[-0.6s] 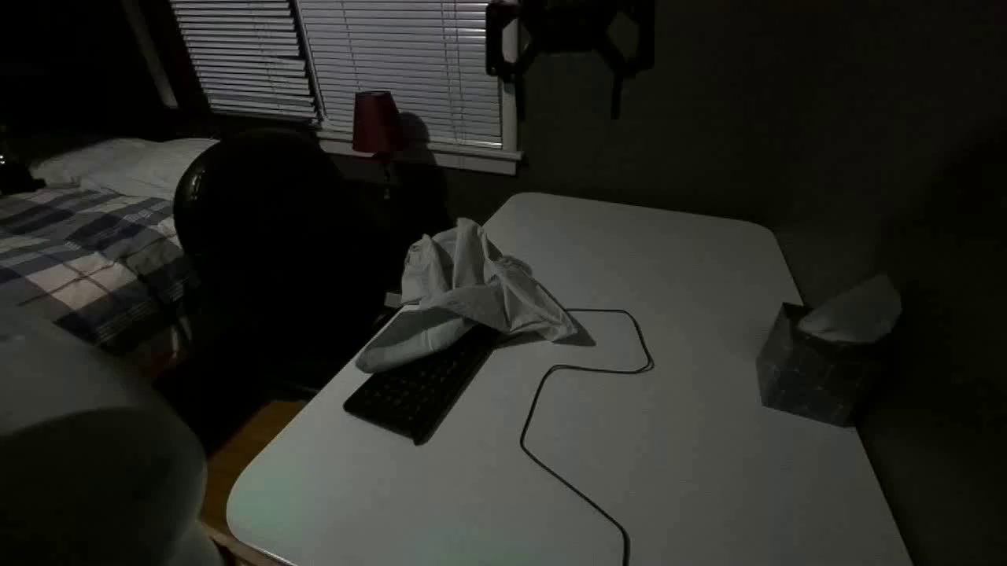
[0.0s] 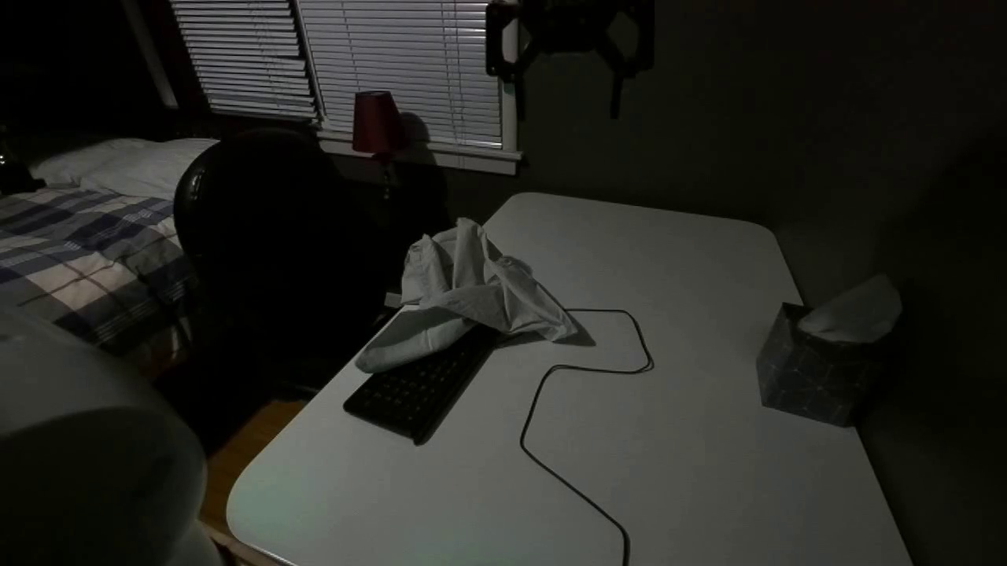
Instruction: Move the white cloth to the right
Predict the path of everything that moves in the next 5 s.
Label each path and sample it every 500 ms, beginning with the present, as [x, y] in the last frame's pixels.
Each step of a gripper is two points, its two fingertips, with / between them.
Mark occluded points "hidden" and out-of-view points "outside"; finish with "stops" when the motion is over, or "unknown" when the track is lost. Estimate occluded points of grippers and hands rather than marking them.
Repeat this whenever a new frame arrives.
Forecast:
gripper: [614, 117]/[529, 121] [556, 151]/[481, 145] [528, 201]/[468, 202] [559, 239]/[509, 247] [582, 263]/[537, 276] [567, 263]/[525, 276] [549, 305]/[512, 320] [547, 327]/[524, 341] [539, 322]/[529, 332] [543, 327]/[533, 339] [531, 321]/[531, 322]

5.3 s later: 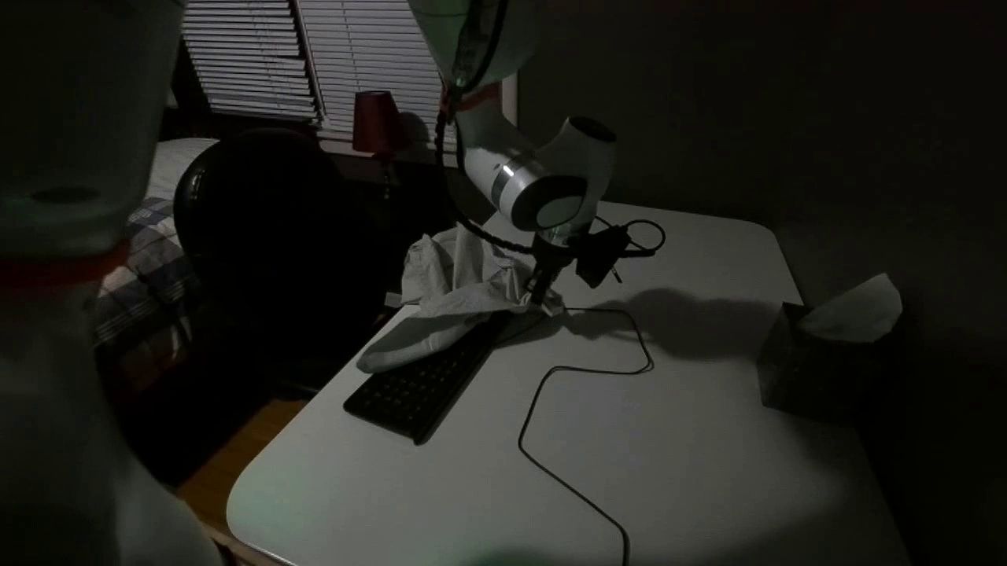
white cloth: [464, 296] [475, 290] [519, 258] [547, 258] [620, 295] [696, 335] [741, 381] [734, 428] [739, 438] stops
gripper: [537, 302]/[537, 303] [559, 230]/[558, 231] [608, 144]/[607, 145] [622, 126]/[620, 128] [723, 140]/[722, 141] [905, 140]/[904, 142] [929, 130]/[924, 143] [808, 173]/[784, 218] [704, 209]/[653, 240] [643, 154]/[567, 153] [607, 124]/[525, 115]

